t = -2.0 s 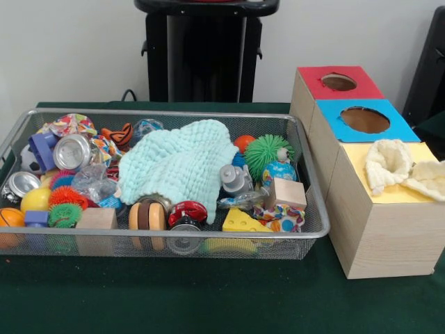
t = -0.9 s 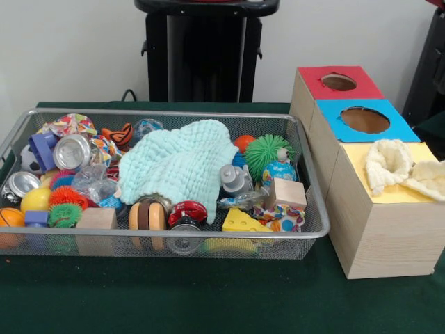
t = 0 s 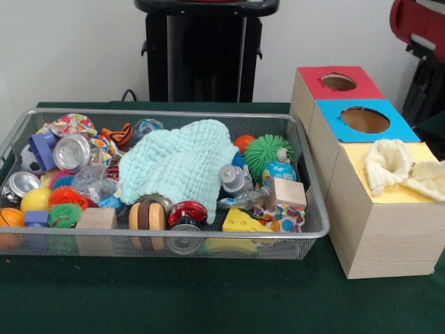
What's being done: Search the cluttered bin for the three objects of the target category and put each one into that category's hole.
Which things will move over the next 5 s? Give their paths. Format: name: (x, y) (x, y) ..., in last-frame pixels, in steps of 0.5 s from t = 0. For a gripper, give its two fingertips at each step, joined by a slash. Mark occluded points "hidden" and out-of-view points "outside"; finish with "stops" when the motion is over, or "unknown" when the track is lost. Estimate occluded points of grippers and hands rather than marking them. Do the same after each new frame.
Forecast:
cream knitted cloth: (405, 169) (405, 169) (405, 169) (405, 169) (405, 169) (405, 169) (405, 169) (412, 169) (416, 168) (416, 164) (410, 170)
gripper: (408, 113)/(408, 113) (394, 128)/(394, 128) (382, 127)/(382, 127) (391, 129)/(391, 129) (395, 131)/(395, 131) (390, 144)/(390, 144) (384, 158)/(384, 158) (399, 181)/(399, 181) (435, 183)/(435, 183) outside outside

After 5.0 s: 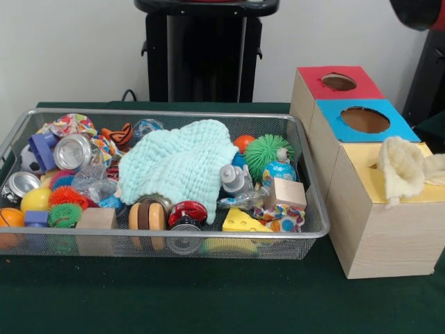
gripper: outside outside outside outside outside (434, 147)/(434, 147) (420, 126)/(420, 126) (444, 121)/(444, 121) (440, 113)/(440, 113) (420, 106)/(420, 106) (402, 102)/(402, 102)

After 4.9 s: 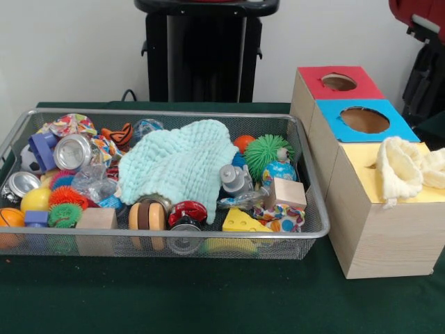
gripper: (400, 103)/(400, 103) (396, 119)/(396, 119) (398, 138)/(398, 138) (379, 155)/(379, 155) (371, 167)/(371, 167) (397, 153)/(397, 153) (433, 130)/(433, 130) (425, 137)/(425, 137) (404, 142)/(404, 142) (404, 151)/(404, 151) (408, 162)/(408, 162)

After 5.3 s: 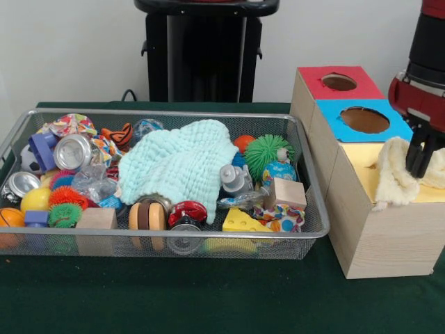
gripper: (409, 171)/(409, 171) (412, 185)/(412, 185) (413, 185)/(413, 185) (412, 183)/(412, 183) (416, 180)/(416, 180) (425, 162)/(425, 162) (424, 140)/(424, 140) (399, 143)/(399, 143) (378, 149)/(378, 149) (387, 150)/(387, 150) (395, 157)/(395, 157)

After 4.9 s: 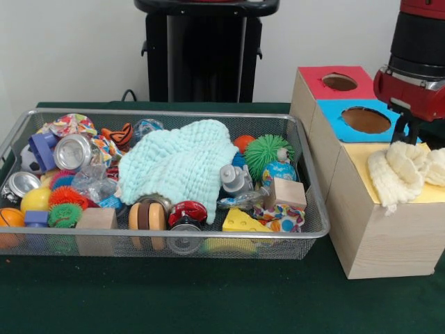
cream knitted cloth: (407, 173) (409, 173) (413, 169) (413, 170) (414, 169) stops
gripper: (395, 158)/(395, 158) (386, 187)/(386, 187) (391, 206)/(391, 206) (391, 203)/(391, 203) (394, 170)/(394, 170) (402, 135)/(402, 135) (419, 143)/(419, 143) (428, 173)/(428, 173) (421, 186)/(421, 186) (405, 162)/(405, 162) (403, 156)/(403, 156)

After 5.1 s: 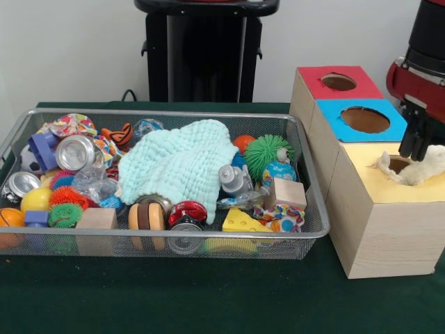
gripper: (403, 155)/(403, 155) (392, 165)/(392, 165) (393, 178)/(393, 178) (391, 215)/(391, 215) (391, 215)/(391, 215) (396, 201)/(396, 201) (410, 166)/(410, 166) outside outside (437, 120)/(437, 120) (416, 128)/(416, 128)

